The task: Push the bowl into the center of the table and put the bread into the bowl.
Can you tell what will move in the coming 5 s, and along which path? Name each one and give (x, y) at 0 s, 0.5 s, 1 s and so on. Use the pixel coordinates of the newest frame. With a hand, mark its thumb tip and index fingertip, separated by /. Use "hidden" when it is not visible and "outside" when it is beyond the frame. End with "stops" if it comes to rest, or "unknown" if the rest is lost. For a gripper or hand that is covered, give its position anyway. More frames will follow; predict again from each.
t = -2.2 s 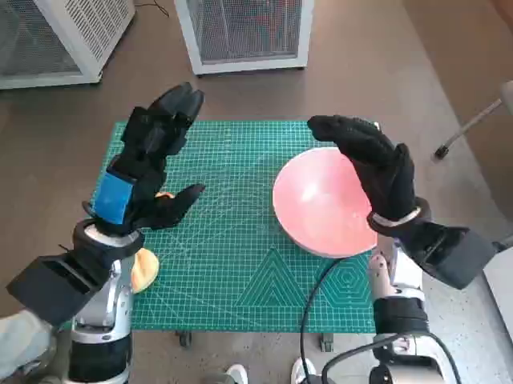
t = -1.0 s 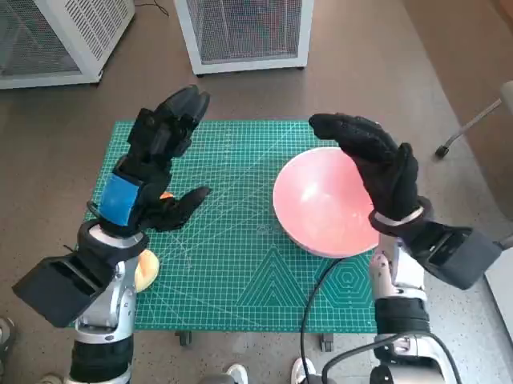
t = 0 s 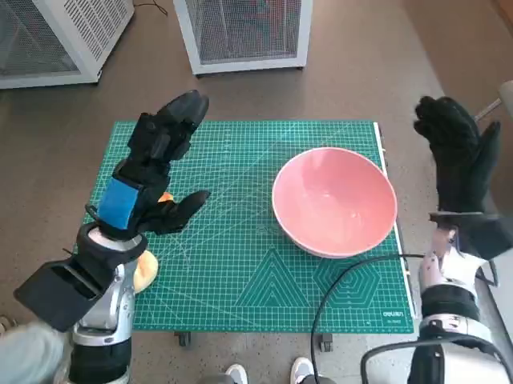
pink bowl: (334, 202) (334, 202) (334, 202) (322, 203) (299, 203) (275, 206) (257, 211) (251, 212) stops
hand on the left: (208, 193)/(206, 98) (208, 193)/(205, 98) (202, 194)/(199, 100) (193, 198)/(188, 105) (185, 202)/(178, 110) (178, 205)/(167, 113) (173, 208)/(158, 115) (170, 210)/(155, 118) (165, 209)/(149, 116) (159, 207)/(141, 110) (146, 215)/(123, 107)
hand on the right: (497, 122)/(425, 100) (464, 132)/(417, 125) (431, 140)/(390, 138) (404, 140)/(366, 141) (378, 129)/(341, 132) (350, 122)/(313, 126) (328, 119)/(291, 125) (324, 114)/(285, 121) (339, 116)/(286, 117) (367, 123)/(293, 114) (386, 128)/(297, 113)

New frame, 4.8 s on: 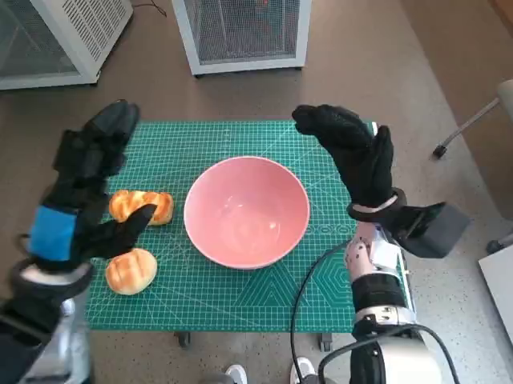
oblong bread loaf: (144, 206) (144, 206) (144, 206) (144, 206) (144, 206) (144, 206) (144, 206) (144, 206) (144, 206) hidden (148, 189)
hand on the left: (155, 206)/(135, 106) (132, 228)/(104, 108) (120, 234)/(110, 122) (120, 228)/(126, 135) (132, 226)/(140, 142) (141, 229)/(151, 164) (145, 231)/(157, 171) (143, 234)/(151, 179) (142, 225)/(155, 186) (142, 223)/(152, 185) (145, 205)/(157, 166)
hand on the right: (384, 127)/(297, 112) (389, 129)/(299, 113) (392, 129)/(300, 114) (392, 130)/(301, 115) (395, 130)/(303, 116) (398, 133)/(305, 118) (402, 132)/(307, 117) (403, 134)/(309, 118) (405, 136)/(309, 120) stops

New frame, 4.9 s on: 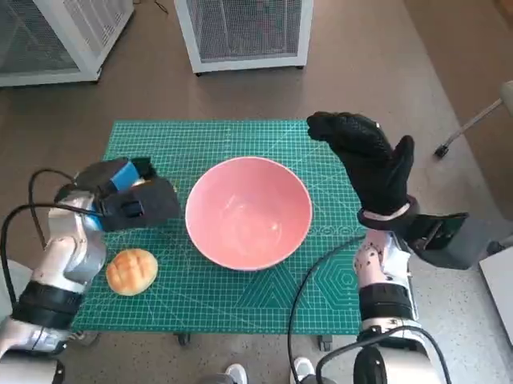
oblong bread loaf: (147, 194) (155, 170) (191, 179) (228, 202) (241, 206) (241, 208) (247, 213) (252, 216) stops
hand on the left: (144, 210)/(155, 171) (150, 189)/(166, 146) (173, 196)/(203, 150) (209, 213)/(243, 174) (222, 216)/(257, 180) (222, 220)/(257, 183) (215, 233)/(250, 167) (189, 247)/(216, 152) (142, 270)/(156, 165) (123, 297)/(133, 194) (139, 302)/(147, 204)
hand on the right: (408, 137)/(311, 119) (408, 136)/(311, 118) (408, 137)/(311, 120) (409, 141)/(312, 124) (412, 144)/(314, 125) (414, 147)/(316, 127) (414, 146)/(316, 126) (413, 145)/(315, 126) (411, 145)/(314, 127) (406, 145)/(311, 129) (402, 142)/(307, 130)

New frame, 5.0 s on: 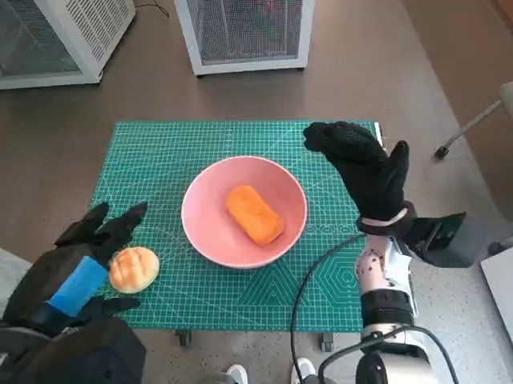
round bread bun: (133, 270) (133, 270) (133, 270) (133, 270) hidden (133, 253) (139, 226) (170, 197) (213, 185) (226, 182) (224, 207)
hand on the left: (139, 302)/(147, 204) (144, 300)/(155, 209) (141, 297)/(148, 222) (137, 292)/(144, 234) (133, 285)/(146, 242) (134, 272)/(150, 231) (137, 248)/(153, 200) (164, 222)/(186, 169) (204, 204)/(233, 160) (217, 202)/(246, 160) (222, 204)/(243, 135)
hand on the right: (402, 142)/(307, 130) (411, 141)/(314, 130) (415, 140)/(317, 127) (417, 140)/(318, 126) (419, 140)/(318, 126) (419, 142)/(318, 128) (418, 143)/(318, 130) (418, 144)/(318, 131) (422, 151)/(324, 137) (428, 155)/(328, 138) (428, 154)/(328, 134)

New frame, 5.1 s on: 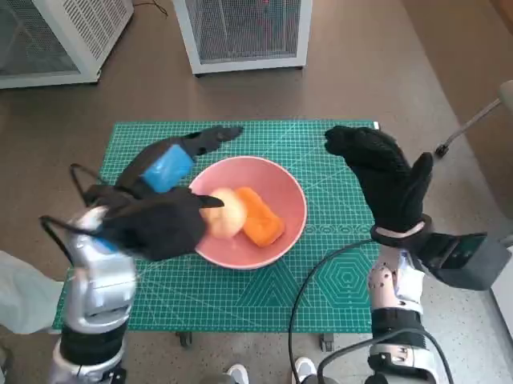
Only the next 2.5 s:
round bread bun: (224, 213) (228, 238) stops
hand on the left: (223, 204)/(242, 129) (216, 207)/(214, 114) (177, 178)/(162, 92) (156, 162)/(139, 78) (158, 161)/(146, 74) (165, 162)/(158, 76)
hand on the right: (427, 154)/(328, 134) (424, 151)/(326, 130) (429, 120)/(321, 101) (433, 95)/(318, 76) (437, 86)/(320, 67) (442, 85)/(323, 65)

